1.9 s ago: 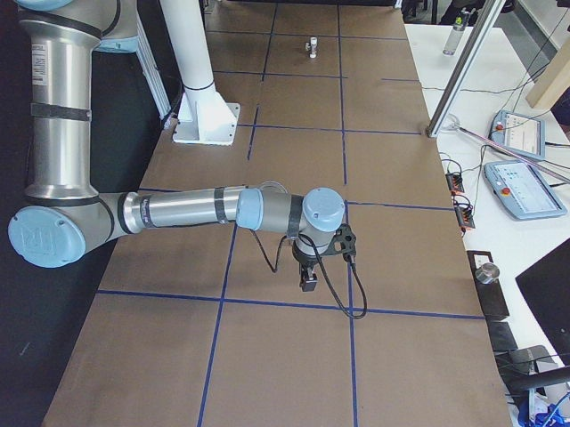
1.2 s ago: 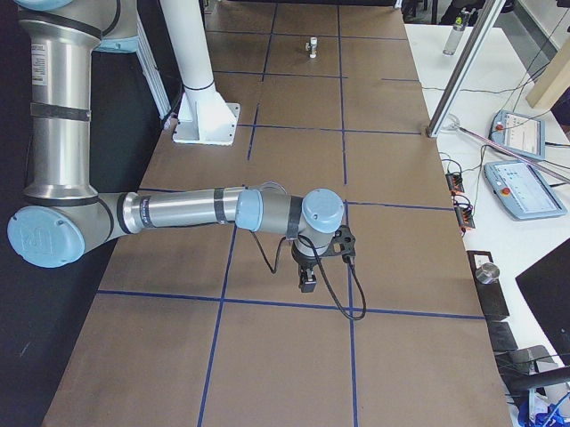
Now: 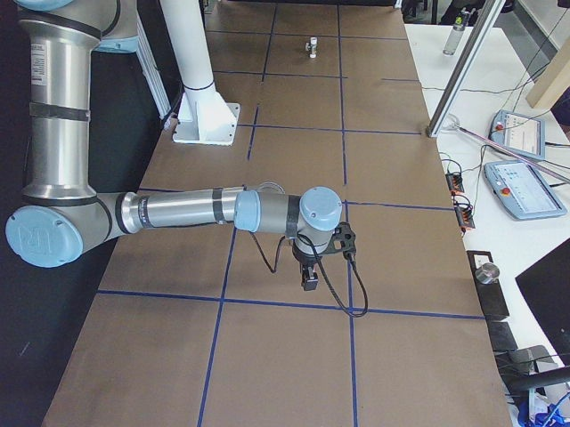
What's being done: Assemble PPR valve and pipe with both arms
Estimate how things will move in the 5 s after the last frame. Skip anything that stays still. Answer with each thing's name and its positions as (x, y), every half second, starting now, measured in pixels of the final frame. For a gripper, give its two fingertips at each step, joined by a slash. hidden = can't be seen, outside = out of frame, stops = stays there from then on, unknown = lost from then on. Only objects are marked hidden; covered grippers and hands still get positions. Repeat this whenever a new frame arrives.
white PPR valve: (312, 47) (312, 47) (312, 47) (312, 47) (312, 47) (312, 47) (312, 47) (313, 46) (313, 55) (312, 75) (311, 95)
robot's left gripper: outside (316, 4)/(314, 11) (310, 19)/(309, 27) (312, 28)/(310, 37) (311, 36)/(310, 44) (312, 38)/(311, 46) (311, 40)/(311, 46) (311, 42)/(311, 45) (316, 41)/(316, 44) (312, 58)/(312, 61) (305, 86)/(304, 90)

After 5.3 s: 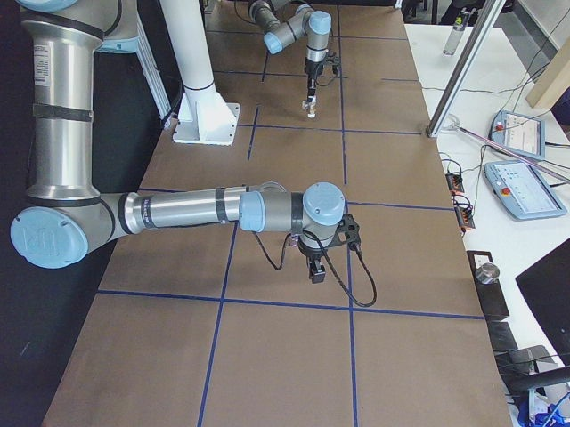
white PPR valve: (310, 107) (308, 111) (306, 115) (305, 119) stops
robot's left gripper: (308, 99)/(308, 103) (306, 109)/(306, 114) (304, 111)/(304, 116) (303, 112)/(303, 117) (304, 109)/(303, 119) (306, 105)/(306, 116) (309, 92)/(310, 101) (310, 82)/(312, 91) stops
robot's right gripper: (305, 246)/(313, 276) (305, 247)/(314, 276) (305, 247)/(313, 276) (305, 247)/(313, 276) (306, 246)/(315, 275) (299, 247)/(310, 274) (298, 234)/(304, 261) (295, 222)/(297, 246) (290, 223)/(292, 245) (291, 230)/(292, 247) (292, 233)/(293, 245)

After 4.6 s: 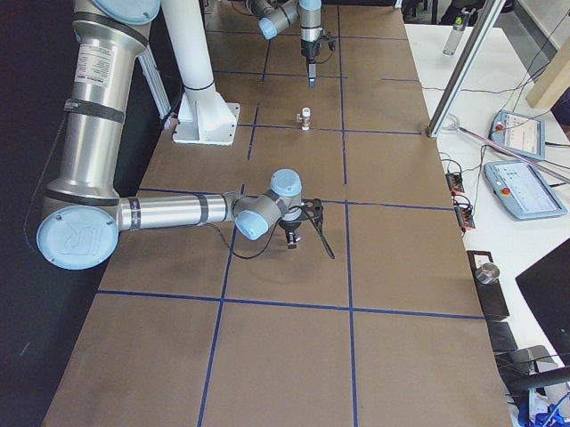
small metal pipe fitting: (295, 240) (295, 240) (295, 240) (298, 227) (303, 206) (313, 159) (322, 117) (325, 96) (322, 89) (313, 97) (310, 102)
robot's left gripper: (310, 80)/(311, 89) (309, 80)/(311, 89) (309, 80)/(311, 88) (309, 79)/(311, 87) (309, 72)/(310, 80) (310, 63)/(311, 71) (310, 56)/(310, 65) (310, 51)/(308, 61) stops
robot's right gripper: (291, 230)/(293, 247) (292, 234)/(293, 243) (292, 234)/(293, 242) (293, 232)/(294, 239) (305, 201)/(305, 208) (317, 156)/(316, 163) (319, 108)/(317, 115) (322, 83)/(320, 89) (322, 84)/(320, 89) (312, 92)/(310, 97) (310, 97)/(307, 101)

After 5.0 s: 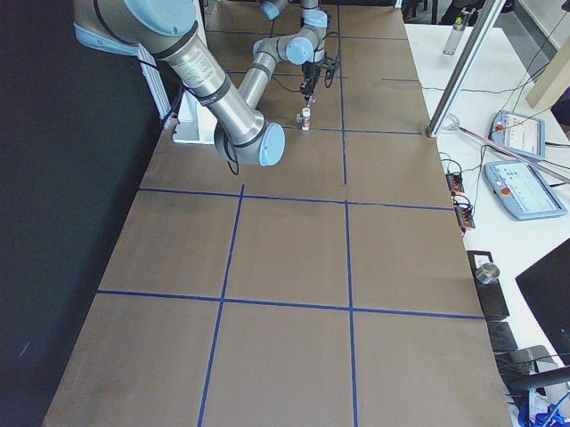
robot's left gripper: (308, 50)/(307, 59) (308, 50)/(307, 59) (308, 50)/(307, 59) (308, 50)/(307, 59) (308, 50)/(307, 60) (308, 50)/(307, 59) (308, 49)/(307, 59) (308, 49)/(306, 59) (308, 48)/(306, 58) (312, 40)/(309, 49) (319, 24)/(314, 33)
robot's right gripper: (310, 96)/(307, 100) (308, 100)/(305, 103) (307, 101)/(304, 104) (307, 101)/(304, 105) (307, 101)/(304, 105) (307, 101)/(304, 105) (306, 103)/(303, 107) (308, 98)/(301, 108) (304, 98)/(296, 111) (307, 115)/(302, 132) (313, 146)/(311, 165)

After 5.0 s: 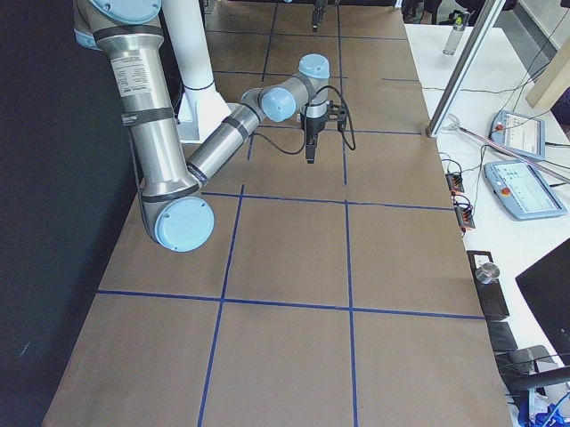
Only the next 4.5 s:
robot's left gripper: (318, 26)/(314, 34) (325, 10)/(320, 17) outside/(320, 6) outside/(319, 5) outside/(321, 4) outside/(324, 3) stops
robot's right gripper: (313, 143)/(311, 162) (317, 188)/(318, 210) (312, 251)/(317, 280) (315, 271)/(321, 302) (313, 269)/(318, 300) (313, 272)/(319, 302) (314, 269)/(320, 300) (315, 265)/(322, 295) (315, 261)/(322, 291) (314, 260)/(321, 290)

